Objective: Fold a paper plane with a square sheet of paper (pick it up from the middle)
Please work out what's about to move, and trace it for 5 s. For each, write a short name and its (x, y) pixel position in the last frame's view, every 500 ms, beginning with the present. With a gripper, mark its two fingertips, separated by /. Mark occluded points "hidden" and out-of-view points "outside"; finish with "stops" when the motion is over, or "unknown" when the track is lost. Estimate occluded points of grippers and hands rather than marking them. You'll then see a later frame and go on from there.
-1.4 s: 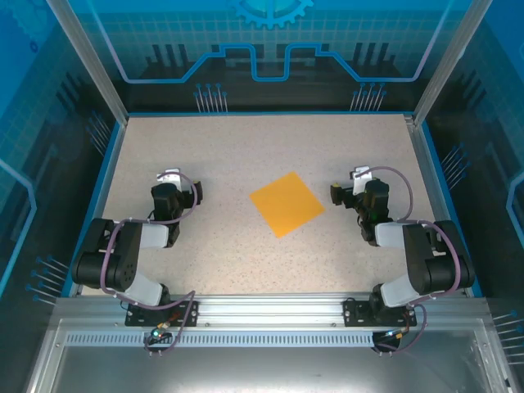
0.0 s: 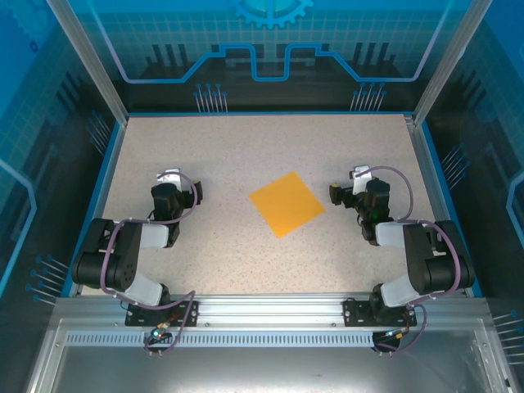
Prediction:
robot's left gripper: (166, 185)/(193, 183) (166, 185)/(193, 183) (165, 180)/(193, 178) (155, 182)/(182, 171) (157, 194)/(183, 181) (181, 202)/(204, 191) (191, 207)/(213, 197) (192, 210)/(213, 200) (194, 210)/(216, 200) (203, 214)/(225, 206) (207, 215)/(229, 208)
robot's right gripper: (335, 184)/(362, 179) (335, 184)/(362, 179) (335, 186)/(362, 180) (336, 175)/(362, 180) (283, 180)/(307, 184) (267, 193)/(288, 193) (265, 220)/(286, 218) (252, 223)/(274, 223) (245, 202)/(267, 205) (265, 199)/(286, 202) (267, 215)/(288, 216)

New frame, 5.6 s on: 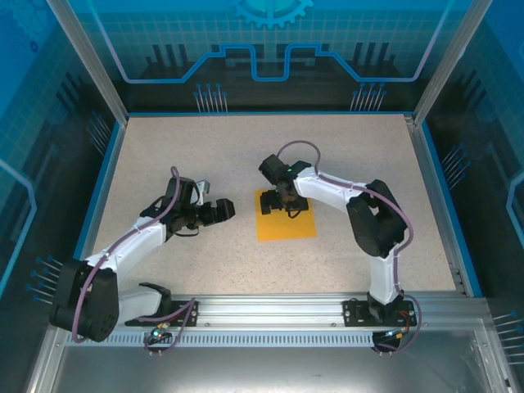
robot's right gripper: (269, 210)/(295, 208) (270, 218)/(297, 214) (272, 219)/(296, 216) (274, 217)/(294, 215) (269, 212)/(296, 209) (270, 215)/(296, 212) (273, 213)/(291, 212) (275, 213)/(288, 212) (260, 216)/(284, 211) (260, 219)/(284, 214) (261, 221)/(287, 214)

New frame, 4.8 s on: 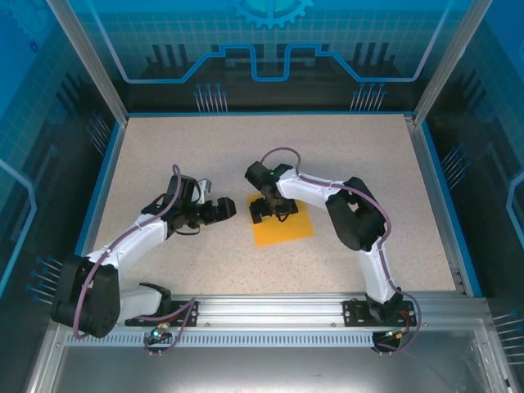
robot's right gripper: (261, 220)/(286, 214) (261, 221)/(286, 215) (266, 219)/(283, 215) (264, 215)/(290, 210) (263, 217)/(287, 212) (264, 217)/(288, 212) (258, 211)/(284, 206) (261, 211)/(283, 207) (256, 202)/(283, 198) (261, 206)/(284, 203) (268, 204)/(280, 203)

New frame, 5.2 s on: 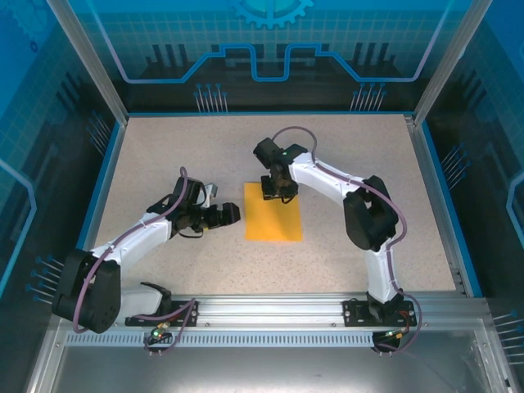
orange square paper sheet: (273, 212) (271, 217) (271, 216) (272, 215) (270, 205) (272, 220) (279, 224) (284, 226) (289, 228) stops
robot's left gripper: (216, 223)/(238, 217) (216, 223)/(238, 217) (216, 223)/(238, 217) (215, 223)/(237, 217) (215, 221)/(237, 215) (218, 219)/(240, 213) (226, 220)/(247, 215) (229, 218)/(251, 214) (245, 221)/(264, 217) (251, 221)/(269, 215) (251, 221)/(268, 215)
robot's right gripper: (270, 197)/(280, 197) (261, 205)/(287, 203) (261, 216)/(285, 213) (267, 214)/(278, 213) (268, 201)/(277, 202) (274, 218)/(282, 222) (280, 218)/(295, 224) (288, 222)/(304, 227) (295, 225)/(313, 229) stops

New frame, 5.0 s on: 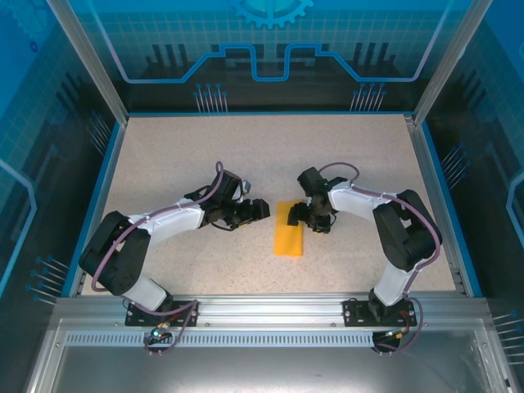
robot's left gripper: (251, 221)/(268, 215) (252, 221)/(267, 215) (258, 219)/(266, 216) (269, 215)/(269, 215) (268, 215)/(268, 215) (269, 215)/(269, 215) (273, 220)/(273, 220) (270, 217)/(270, 217) (261, 209)/(261, 209) (268, 215)/(268, 215) (279, 223)/(280, 223)

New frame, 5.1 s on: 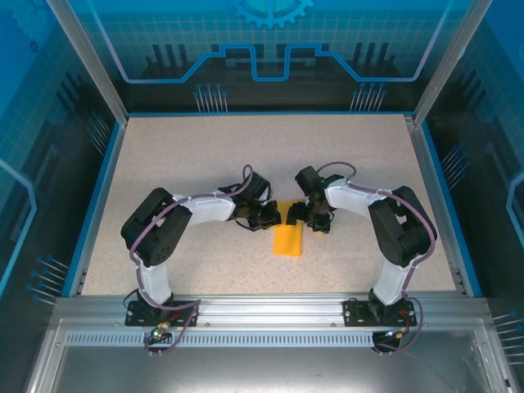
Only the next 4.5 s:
robot's right gripper: (293, 228)/(315, 233) (292, 227)/(314, 232) (300, 223)/(301, 223) (292, 221)/(292, 221) (295, 233)/(295, 233) (296, 232)/(296, 232) (297, 240)/(297, 240) (296, 241)/(297, 241) (297, 247)/(297, 247) (297, 254)/(297, 254)

